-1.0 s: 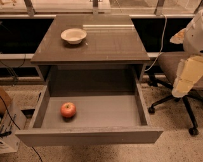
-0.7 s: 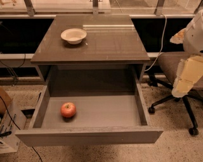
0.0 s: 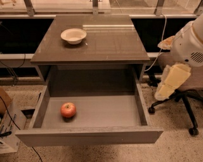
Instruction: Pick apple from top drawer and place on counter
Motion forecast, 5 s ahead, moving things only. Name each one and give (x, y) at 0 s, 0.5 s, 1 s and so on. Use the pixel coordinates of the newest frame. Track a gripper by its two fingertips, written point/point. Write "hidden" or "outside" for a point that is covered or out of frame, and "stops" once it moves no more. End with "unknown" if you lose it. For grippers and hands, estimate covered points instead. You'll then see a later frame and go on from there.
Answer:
robot gripper: (159, 98)/(159, 46) (147, 98)/(148, 50) (134, 98)/(137, 53) (121, 99)/(126, 57) (107, 100)/(112, 60) (92, 105)/(96, 67) (86, 107)/(90, 71) (82, 110)/(85, 74) (77, 113)/(79, 78) (70, 118)/(72, 86) (66, 120)/(69, 91)

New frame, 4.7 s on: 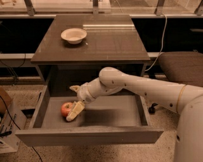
red apple: (68, 110) (68, 110) (71, 106) (74, 101) (78, 96) (88, 77) (96, 58) (101, 44) (103, 43) (104, 44) (104, 45)
robot gripper: (69, 119)/(71, 88) (65, 120)/(68, 93) (67, 116)/(69, 93) (71, 110)/(72, 90) (74, 103)/(75, 87) (85, 86)/(85, 69) (92, 65)/(92, 49) (96, 49)/(98, 35) (96, 46)/(101, 35) (97, 46)/(102, 38) (96, 47)/(102, 38)

